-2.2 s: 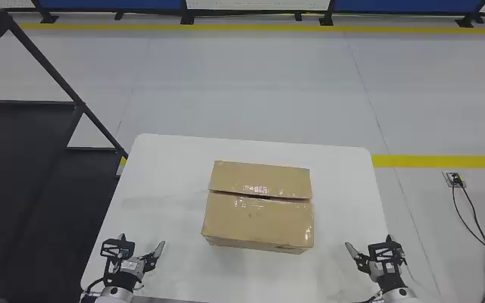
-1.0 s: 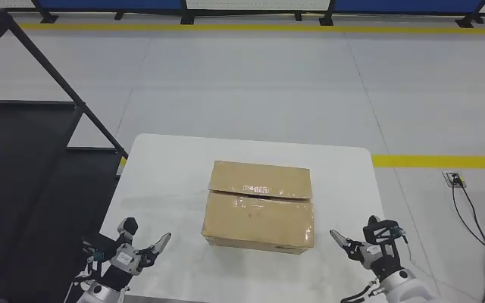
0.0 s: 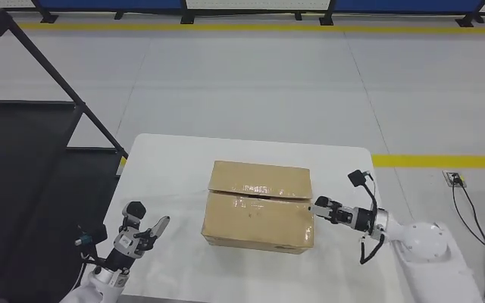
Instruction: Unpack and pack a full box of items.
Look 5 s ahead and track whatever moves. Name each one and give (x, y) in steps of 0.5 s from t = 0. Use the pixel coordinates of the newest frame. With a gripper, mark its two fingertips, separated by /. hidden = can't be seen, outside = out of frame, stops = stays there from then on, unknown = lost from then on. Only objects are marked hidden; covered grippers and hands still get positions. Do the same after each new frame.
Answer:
robot's left gripper: (135, 202)/(169, 219) (146, 199)/(180, 218) (166, 203)/(199, 232) (183, 224)/(210, 262) (184, 224)/(212, 261) (185, 224)/(214, 261) (186, 223)/(215, 259) (184, 222)/(213, 257) (187, 224)/(216, 259) (181, 221)/(212, 255) (143, 215)/(179, 243)
robot's right gripper: (310, 209)/(317, 204) (319, 221)/(309, 205) (303, 293)/(296, 249) (311, 244)/(305, 229) (312, 218)/(304, 220) (304, 177)/(298, 194) (304, 136)/(306, 152) (292, 140)/(301, 152) (288, 133)/(301, 149) (286, 129)/(293, 145) (246, 186)/(258, 195)

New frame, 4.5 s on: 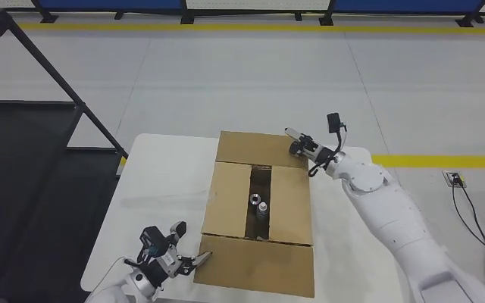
robot's left gripper: (181, 221)/(212, 255) (143, 215)/(179, 243) (147, 220)/(182, 249) (171, 218)/(206, 256) (173, 200)/(212, 226) (147, 203)/(185, 219) (133, 212)/(170, 223) (118, 204)/(159, 216) (172, 183)/(216, 225) (232, 182)/(264, 216) (258, 200)/(280, 220)
robot's right gripper: (286, 129)/(293, 145) (246, 186)/(258, 195) (233, 178)/(247, 193) (228, 160)/(230, 179) (207, 165)/(214, 183) (224, 169)/(225, 183) (280, 161)/(266, 173) (334, 162)/(304, 173) (381, 158)/(343, 171) (412, 174)/(373, 186) (431, 170)/(384, 180)

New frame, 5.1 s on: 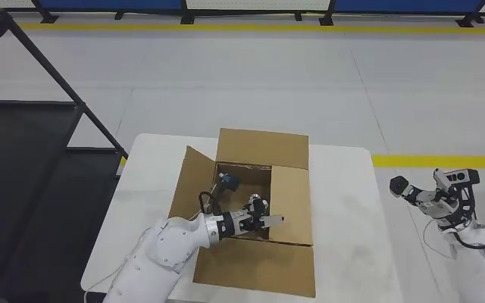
robot's left gripper: (262, 206)/(283, 219) (269, 218)/(291, 226) (286, 205)/(308, 221) (312, 202)/(336, 227) (322, 208)/(351, 235) (332, 213)/(369, 229) (342, 206)/(380, 219) (299, 171)/(331, 202) (147, 208)/(145, 248) (140, 212)/(135, 252) (114, 195)/(92, 205)
robot's right gripper: (441, 170)/(391, 181) (458, 171)/(402, 182) outside/(427, 184) outside/(455, 188) outside/(456, 186) outside/(472, 192) outside/(475, 188) outside/(480, 156) (391, 173)/(355, 159) (376, 174)/(346, 161) (276, 211)/(289, 178)

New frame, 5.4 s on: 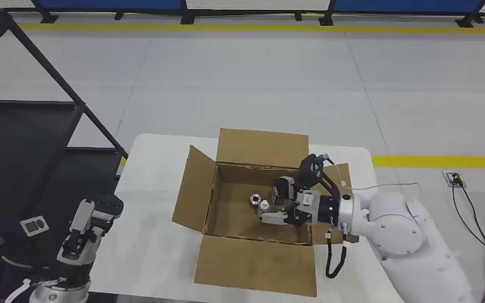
small white bottle: (263, 210) (263, 210) (263, 210) (262, 209) (288, 194) (346, 183) (369, 203) (364, 208) (364, 208) hidden (364, 208)
robot's left gripper: (113, 196)/(87, 203) (117, 194)/(94, 193) stops
robot's right gripper: (262, 220)/(279, 183) (250, 226)/(279, 190) (244, 225)/(272, 195) (250, 219)/(270, 201) (260, 195)/(267, 190) (364, 177)/(375, 176) (365, 204)/(374, 204) (352, 207)/(378, 206) (372, 179)/(422, 186) (276, 206)/(314, 171) (256, 206)/(290, 182)

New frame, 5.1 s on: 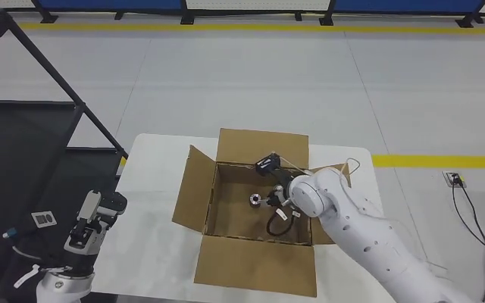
dark spray can: (278, 195) (277, 194) (279, 192) (298, 198) (335, 221) (373, 243) (366, 233) hidden hidden hidden hidden
robot's right gripper: (259, 204)/(293, 183) (262, 203)/(291, 187) (266, 193)/(275, 188) (324, 194)/(337, 189) (388, 250)/(400, 251) (369, 243)/(381, 242) (362, 232)/(373, 232) (367, 213)/(404, 217) (312, 195)/(364, 169) (234, 204)/(270, 172) (226, 212)/(258, 187)

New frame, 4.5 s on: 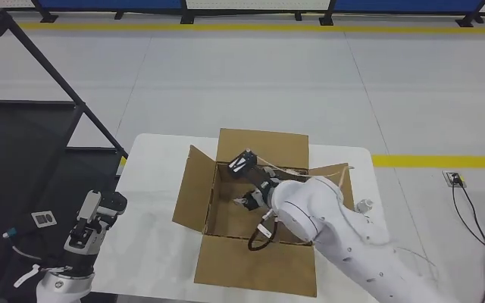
round metal fitting: hidden hidden hidden (254, 198) (251, 197) (250, 194) (278, 195) (351, 226) (363, 251) (357, 250) (354, 249)
robot's right gripper: (234, 204)/(270, 172) (226, 212)/(258, 187) (236, 205)/(269, 187) (241, 207)/(269, 194) (243, 203)/(258, 196) (241, 198)/(249, 193) (259, 193)/(268, 188) (345, 221)/(355, 219) (355, 251)/(365, 251) (351, 248)/(361, 249) (347, 245)/(364, 247)

